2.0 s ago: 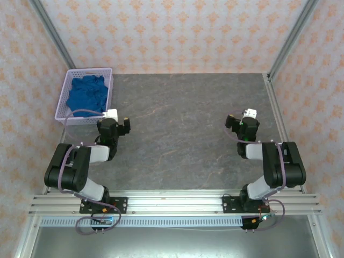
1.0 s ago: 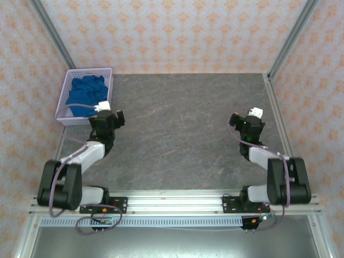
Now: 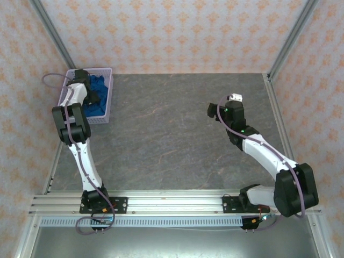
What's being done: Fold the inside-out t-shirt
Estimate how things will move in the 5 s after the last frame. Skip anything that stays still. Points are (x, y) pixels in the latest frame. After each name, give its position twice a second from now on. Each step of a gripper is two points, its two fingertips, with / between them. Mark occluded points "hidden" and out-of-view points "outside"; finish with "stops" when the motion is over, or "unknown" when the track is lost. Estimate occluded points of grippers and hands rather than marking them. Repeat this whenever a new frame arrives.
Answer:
blue t-shirt: (89, 96) (85, 83) (99, 75) (175, 91) (194, 120) (189, 102) (185, 83) (168, 89) (172, 88) (192, 94) (214, 101)
robot's left gripper: (79, 108)/(93, 103) (88, 106)/(88, 105) (91, 38)/(91, 38) (172, 74)/(183, 75) (152, 101)/(167, 101) (179, 123)/(182, 123) (137, 67)/(137, 67) (116, 51)/(116, 51) (110, 38)/(110, 38) (100, 36)/(100, 36) (132, 47)/(132, 47)
robot's right gripper: (214, 105)/(232, 109) (212, 106)/(230, 110) (217, 96)/(237, 101) (232, 93)/(253, 100) (216, 118)/(230, 121) (220, 119)/(220, 119) (233, 56)/(233, 56) (222, 55)/(222, 55) (232, 45)/(232, 45) (271, 38)/(271, 38) (225, 32)/(225, 32)

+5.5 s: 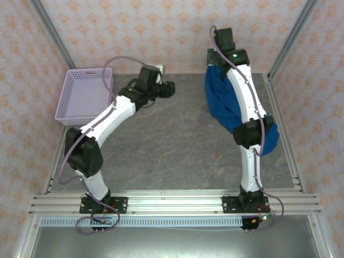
blue t-shirt: (236, 109) (215, 102) (199, 95) (188, 80) (155, 87) (179, 117) (185, 122) (188, 121) (196, 94) (207, 97) (188, 106)
robot's left gripper: (161, 86)/(171, 86) (174, 98)/(187, 101) (191, 100)/(193, 100) (159, 62)/(159, 62) (164, 52)/(164, 52) (166, 103)/(177, 107) (205, 126)/(216, 133) (213, 122)/(213, 122) (152, 60)/(152, 61) (140, 56)/(141, 56) (134, 47)/(134, 47)
robot's right gripper: (216, 56)/(216, 56) (214, 39)/(214, 39) (211, 37)/(211, 37) (242, 29)/(242, 29) (228, 44)/(228, 44) (220, 87)/(220, 87) (229, 83)/(229, 83) (231, 83)/(231, 83) (260, 57)/(260, 57) (289, 47)/(289, 47) (249, 38)/(249, 38)

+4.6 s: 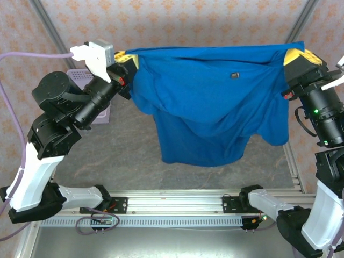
blue t-shirt: (210, 99) (183, 108) (181, 120) (182, 122) (182, 121) (182, 121) (182, 121) (183, 120) (184, 118) stops
robot's left gripper: (134, 52)/(134, 52) (137, 52)/(138, 52) (138, 88)/(151, 88) (132, 100)/(146, 99) (126, 135)/(140, 134) (127, 147)/(137, 145) (133, 149)/(138, 148) (137, 149)/(137, 149) (137, 148)/(148, 150) (181, 149)/(190, 161) (193, 147)/(194, 148)
robot's right gripper: (291, 46)/(291, 46) (234, 41)/(234, 41) (208, 67)/(218, 67) (211, 88)/(224, 84) (207, 147)/(220, 147) (205, 161)/(211, 162) (207, 163)/(213, 164) (214, 160)/(214, 160) (223, 141)/(223, 141) (220, 135)/(220, 135) (220, 135)/(220, 135)

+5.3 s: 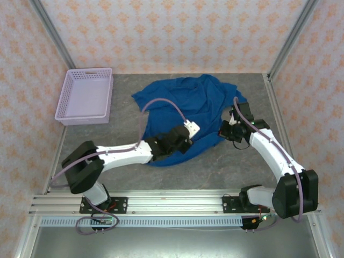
robot's left gripper: (189, 135)/(189, 135) (197, 150)/(202, 159) (192, 140)/(192, 140) (185, 125)/(185, 125) (186, 105)/(186, 105) (174, 102)/(174, 102) (176, 103)/(176, 103) (177, 104)/(177, 104) (176, 103)/(176, 103) (170, 106)/(170, 106) (171, 110)/(171, 110)
robot's right gripper: (221, 133)/(221, 133) (219, 131)/(219, 131) (219, 130)/(219, 130) (219, 124)/(222, 125) (183, 147)/(187, 144) (180, 132)/(183, 131) (179, 128)/(182, 126) (174, 125)/(176, 124) (163, 125)/(165, 124) (169, 119)/(171, 118) (176, 118)/(180, 116)

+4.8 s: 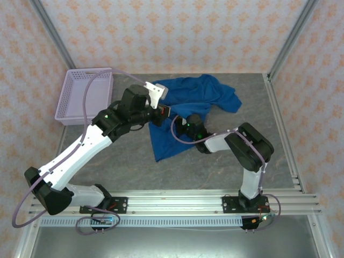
blue t-shirt: (186, 110) (188, 109) (190, 108) (191, 106) (191, 105) (186, 104) (181, 103) (181, 109) (181, 113) (178, 109) (186, 116)
robot's left gripper: (169, 109)/(169, 109) (174, 108)/(174, 108) (189, 97)/(189, 97) (185, 101)/(185, 101) (181, 98)/(181, 98) (167, 87)/(167, 87) (158, 79)/(158, 79) (134, 71)/(134, 71) (122, 77)/(122, 77) (133, 98)/(133, 98) (133, 107)/(140, 105)
robot's right gripper: (175, 119)/(178, 118) (181, 116)/(185, 115) (178, 114)/(184, 111) (182, 109)/(191, 104) (180, 107)/(192, 99) (184, 112)/(194, 103) (186, 111)/(189, 108) (194, 119)/(194, 119) (194, 119)/(194, 119) (189, 103)/(189, 103) (190, 101)/(190, 101)

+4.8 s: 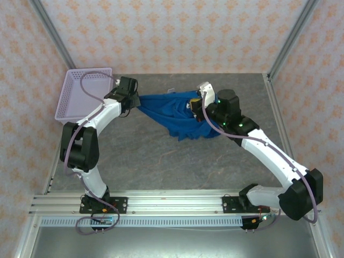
blue t-shirt: (184, 114) (188, 117) (187, 119) (181, 120) (173, 123) (169, 124) (169, 123) (173, 118) (179, 115) stops
robot's left gripper: (131, 101)/(131, 101) (142, 99)/(156, 99) (180, 101)/(181, 101) (172, 91)/(172, 91) (155, 105)/(155, 105) (159, 102)/(159, 102) (159, 102)/(159, 102) (154, 100)/(154, 100) (149, 111)/(154, 110) (166, 98)/(176, 101) (174, 101)/(174, 101)
robot's right gripper: (192, 100)/(192, 100) (188, 103)/(188, 103) (187, 106)/(188, 106) (185, 102)/(185, 102) (189, 89)/(190, 88) (178, 112)/(185, 106) (177, 112)/(181, 109) (193, 92)/(193, 92) (190, 87)/(190, 87) (189, 90)/(189, 90) (194, 86)/(194, 86)

